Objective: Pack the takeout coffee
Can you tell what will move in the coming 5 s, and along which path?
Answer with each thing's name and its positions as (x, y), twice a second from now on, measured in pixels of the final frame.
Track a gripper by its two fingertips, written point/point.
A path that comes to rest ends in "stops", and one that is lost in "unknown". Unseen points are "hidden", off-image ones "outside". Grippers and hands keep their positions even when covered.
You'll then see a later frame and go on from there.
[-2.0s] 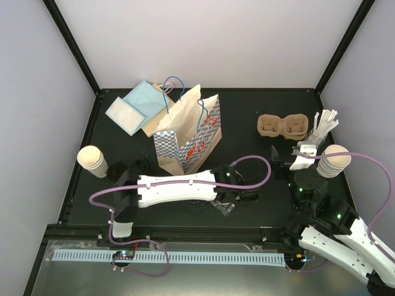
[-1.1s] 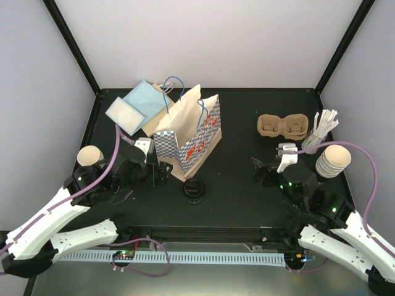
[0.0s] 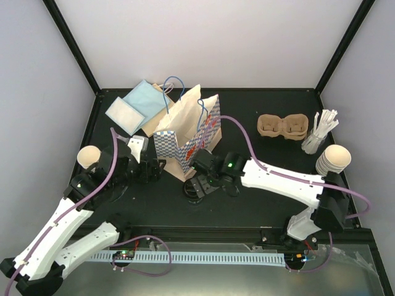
black lidded coffee cup: (194, 191) (194, 191) (194, 191) (194, 191) (194, 191) (194, 191) (194, 191) (194, 191) (194, 189) (197, 175) (223, 169)
left gripper: (160, 178)/(166, 161) (156, 179)/(162, 162) (155, 179)/(161, 162) (154, 179)/(161, 162) (154, 179)/(161, 162) (155, 178)/(162, 162) (156, 178)/(162, 162) (156, 178)/(162, 162) (156, 178)/(162, 162) (153, 163)/(154, 144) (156, 143)/(158, 126)
right gripper: (189, 181)/(199, 199) (183, 184)/(196, 200) (183, 184)/(197, 200) (183, 184)/(197, 200) (183, 184)/(197, 200) (183, 184)/(197, 200) (183, 184)/(197, 200) (183, 184)/(197, 200) (184, 184)/(197, 199) (188, 172)/(199, 190) (217, 164)/(224, 182)

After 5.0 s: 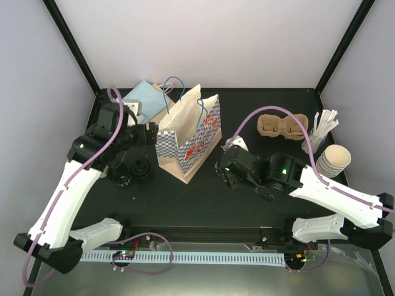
black lidded coffee cup: (225, 169) (234, 172) (232, 175) (231, 175) (232, 171) (242, 156) (251, 144) (236, 149) (213, 170) (208, 190) (208, 196)
blue checkered paper bag: (188, 135) (188, 135) (188, 135) (188, 135) (188, 135) (189, 136) (191, 141) (195, 152) (200, 164) (206, 176) (210, 186)
brown cardboard cup carrier: hidden hidden hidden hidden hidden (188, 146) (189, 148) (192, 154) (197, 162) (202, 170) (206, 178)
left gripper: (157, 142)/(158, 125) (161, 134)/(163, 118) (163, 134)/(165, 117) (168, 126)/(172, 110) (170, 119)/(175, 105) (168, 128)/(171, 120) (167, 143)/(170, 140) (171, 155)/(174, 152) (175, 161)/(178, 158) (178, 169)/(181, 167) (179, 180)/(182, 178)
right gripper: (219, 163)/(226, 182) (229, 165)/(232, 183) (228, 167)/(231, 185) (227, 166)/(230, 185) (229, 162)/(230, 181) (245, 146)/(239, 167) (256, 134)/(249, 156) (242, 139)/(235, 161) (219, 160)/(212, 181) (213, 181)/(204, 199) (215, 188)/(202, 202)

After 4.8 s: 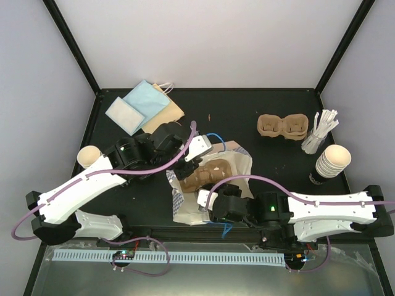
black lidded coffee cup: (209, 193) (206, 202) (204, 197) (205, 193) (202, 195) (198, 198) (199, 198) (203, 199) (204, 200) hidden hidden
blue checkered paper bag: (210, 183) (211, 192) (211, 191) (213, 192) (213, 196) (212, 197) (214, 197) (218, 201) (219, 206) stops
brown cardboard cup carrier: (206, 176) (208, 183) (206, 181) (209, 184) (209, 186) (209, 187) (212, 188) (214, 188) hidden hidden hidden
left gripper: (181, 179)/(184, 176) (175, 183)/(179, 180) (176, 186)/(180, 184) (178, 189)/(182, 187) (178, 191)/(182, 188) (177, 193)/(180, 191) (178, 195)/(182, 192) (183, 196)/(197, 191) (179, 183)/(200, 169) (169, 161)/(185, 143) (179, 159)/(190, 146)
right gripper: (215, 184)/(204, 200) (214, 195)/(198, 206) (213, 191)/(196, 203) (214, 187)/(197, 200) (211, 188)/(195, 203) (208, 191)/(191, 205) (209, 191)/(192, 205) (213, 193)/(195, 205) stops

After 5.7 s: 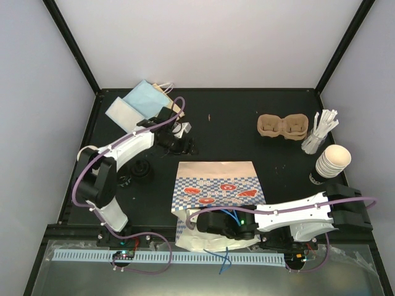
blue checkered paper bag: (218, 206) (217, 205) (215, 203) (213, 199) (212, 195) (211, 181) (210, 165) (207, 165) (206, 167) (205, 168) (204, 170)
left gripper: (193, 155)/(198, 150) (190, 159)/(195, 153) (187, 161)/(192, 155) (183, 154)/(188, 146) (178, 145)/(183, 134) (168, 148)/(174, 134) (156, 154)/(163, 139) (155, 164)/(162, 149) (155, 166)/(162, 150) stops
right gripper: (214, 193)/(194, 201) (212, 192)/(192, 199) (210, 190)/(190, 196) (209, 188)/(189, 193) (209, 185)/(189, 189) (208, 181)/(188, 183) (206, 175)/(186, 175) (204, 176)/(185, 176) (204, 178)/(184, 178) (203, 181)/(183, 179) (202, 183)/(183, 181)

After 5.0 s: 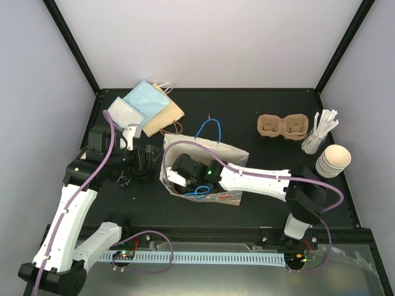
black lidded coffee cup: hidden hidden hidden (193, 181) (194, 181) (195, 181) (195, 182) (195, 182) (196, 183) (196, 183) (203, 167)
blue checkered paper bag: (204, 170) (205, 168) (205, 169) (206, 172) (208, 172) (209, 172) (209, 172) (209, 172) (209, 172) (209, 171) (213, 153)
left gripper: (154, 168)/(161, 153) (153, 169)/(161, 154) (153, 170)/(160, 155) (154, 171)/(161, 156) (156, 174)/(165, 160) (162, 176)/(173, 163) (169, 171)/(182, 157) (176, 166)/(191, 151) (185, 161)/(202, 149) (187, 154)/(197, 147) (188, 132)/(192, 128)
right gripper: (202, 183)/(183, 181) (203, 180)/(183, 179) (204, 180)/(183, 177) (208, 180)/(184, 176) (213, 177)/(190, 172) (218, 176)/(200, 173) (224, 167)/(216, 174) (231, 158)/(232, 175) (238, 155)/(244, 177) (240, 155)/(247, 177) (249, 149)/(253, 171)

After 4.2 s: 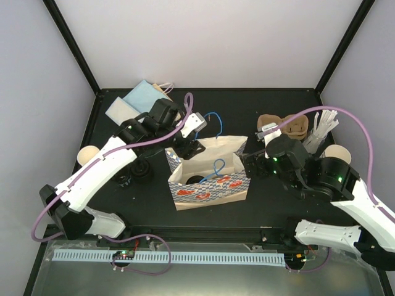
black lidded coffee cup: (196, 183) (197, 183) (204, 165) hidden (208, 157) stops
blue checkered paper bag: (209, 172) (210, 170) (214, 147) (216, 141) stops
left gripper: (188, 158)/(206, 148) (186, 150)/(190, 146) (191, 123)/(196, 117) (185, 123)/(193, 113) (162, 152)/(172, 137) (149, 181)/(157, 162) (153, 189)/(166, 171) (157, 191)/(171, 174) stops
right gripper: (241, 156)/(248, 177) (239, 155)/(246, 177) (254, 146)/(256, 169) (258, 146)/(260, 170) (258, 153)/(260, 176) (269, 157)/(271, 179) (283, 148)/(278, 171) (303, 136)/(301, 152) (313, 128)/(310, 142) (318, 126)/(313, 140) (318, 127)/(314, 139)

